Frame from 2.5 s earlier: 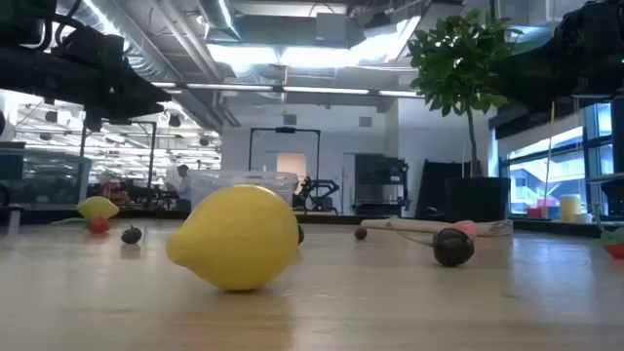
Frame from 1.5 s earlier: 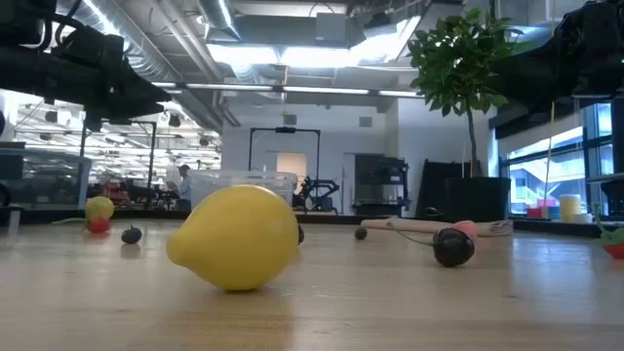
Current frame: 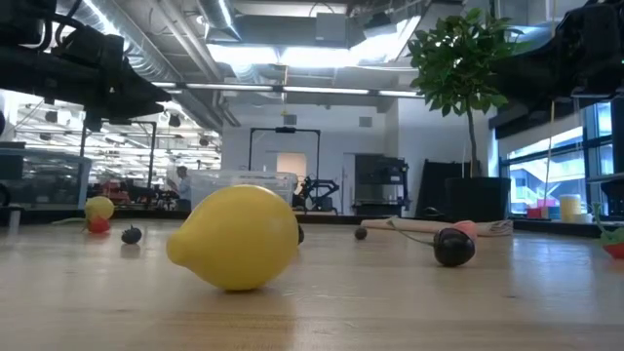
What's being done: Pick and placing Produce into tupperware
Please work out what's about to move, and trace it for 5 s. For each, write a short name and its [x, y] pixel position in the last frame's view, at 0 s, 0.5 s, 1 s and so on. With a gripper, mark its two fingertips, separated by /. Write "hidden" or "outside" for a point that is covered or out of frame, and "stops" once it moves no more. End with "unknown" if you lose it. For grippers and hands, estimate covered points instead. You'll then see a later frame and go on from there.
robot's left gripper: [165, 111]/[171, 102] [165, 111]/[171, 102] [165, 111]/[172, 101] [166, 103]/[176, 81] [167, 95]/[177, 66] [159, 29]/outside [172, 31]/[200, 8] [178, 96]/[214, 83] [131, 144]/[173, 147] [135, 153]/[174, 159] [111, 171]/[146, 186]
robot's right gripper: [494, 59]/[488, 73] [494, 55]/[488, 69] [494, 55]/[488, 69] [494, 56]/[488, 69] [494, 53]/[488, 71] [495, 51]/[488, 70] stops

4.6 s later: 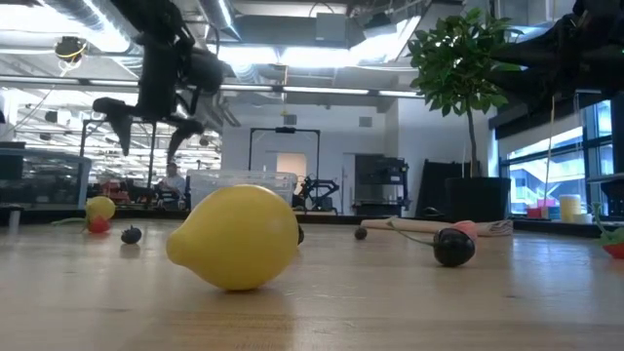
robot's left gripper: [126, 156]/[165, 165] [105, 172]/[140, 189] [96, 178]/[129, 197] [80, 172]/[112, 193] [90, 180]/[122, 198] [69, 198]/[102, 216] [76, 205]/[106, 221] [80, 205]/[105, 221] [83, 206]/[107, 222] [86, 208]/[106, 221] [87, 208]/[105, 220]

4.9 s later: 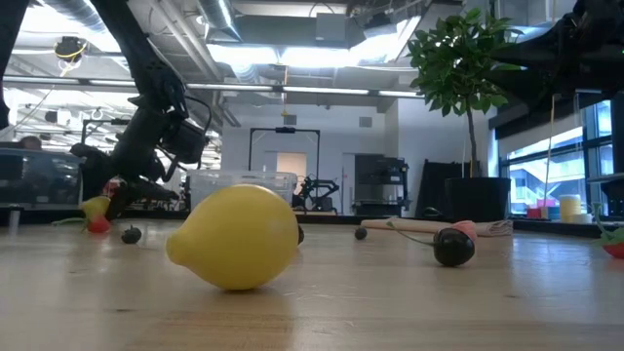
yellow lemon: [97, 209] [121, 189] [252, 114] [261, 155] [253, 183] [251, 198] hidden hidden hidden hidden hidden
robot's left gripper: [87, 209]/[105, 221] [115, 187]/[133, 196] [249, 124]/[266, 116] [256, 167]/[276, 164] [242, 193]/[264, 193] [238, 209]/[262, 210] [237, 206]/[263, 207] [250, 136]/[273, 131] [239, 130]/[266, 124] [225, 184]/[254, 186] [221, 200]/[248, 205]

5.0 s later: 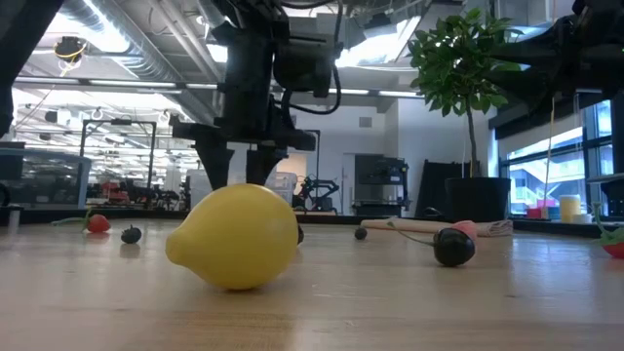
small dark berry: hidden hidden hidden hidden hidden hidden hidden [252, 145] [248, 156] [235, 189] hidden
robot's left gripper: [221, 200]/[248, 205] [216, 199]/[253, 206] [216, 200]/[254, 207] [208, 221]/[245, 229] [217, 228]/[245, 233] [222, 230]/[240, 233] [220, 219]/[236, 220] [241, 134]/[253, 135] [242, 164]/[253, 165] [228, 187]/[243, 188] [238, 151]/[250, 150]

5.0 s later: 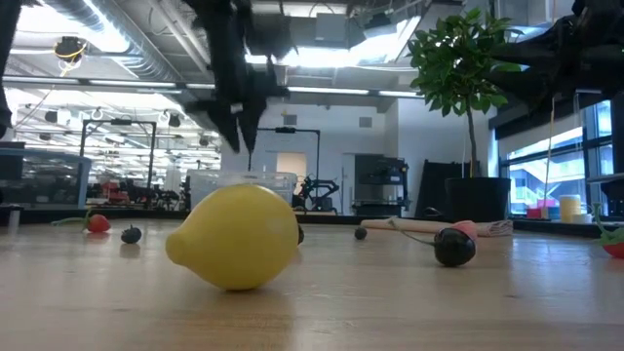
red strawberry with green stem: [97, 223] [97, 223] [97, 223] [97, 223] [97, 223] [97, 223] [97, 223] [97, 223] [93, 223] [97, 220] [151, 175]
robot's left gripper: [238, 151]/[250, 150] [194, 104]/[201, 102] [132, 99]/[141, 101] [93, 130]/[106, 138] [91, 179]/[108, 188] [96, 201]/[113, 208] [100, 212]/[117, 218] [92, 217]/[107, 222] [88, 228]/[101, 233] [89, 229]/[99, 232] [151, 185]/[161, 184]

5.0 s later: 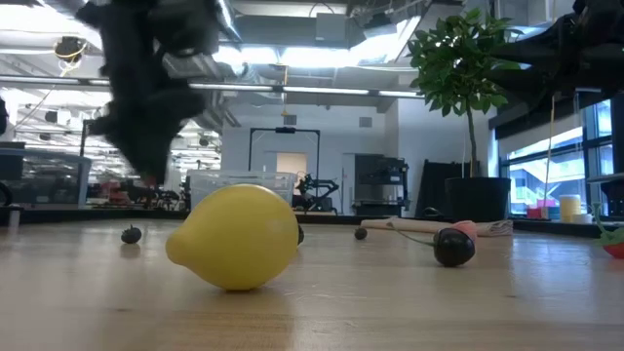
red strawberry with green stem: [151, 175] [231, 116] [220, 183] hidden hidden hidden hidden hidden hidden hidden hidden
robot's left gripper: [151, 185]/[161, 184] [228, 125]/[238, 122] [220, 193]/[231, 193] [222, 206]/[236, 207] [231, 153]/[245, 150] [216, 61]/[225, 52] [198, 70]/[200, 60] [168, 130]/[165, 126] [155, 191]/[149, 189] [158, 188]/[151, 183] [152, 191]/[150, 186]
robot's right gripper: [495, 45]/[488, 66] [496, 43]/[489, 65] [496, 43]/[489, 65] [496, 43]/[489, 65] [496, 43]/[489, 65] [495, 44]/[488, 66] [495, 47]/[488, 69] [493, 58]/[487, 78] [493, 58]/[487, 78] [493, 58]/[487, 78] [492, 69]/[487, 88]

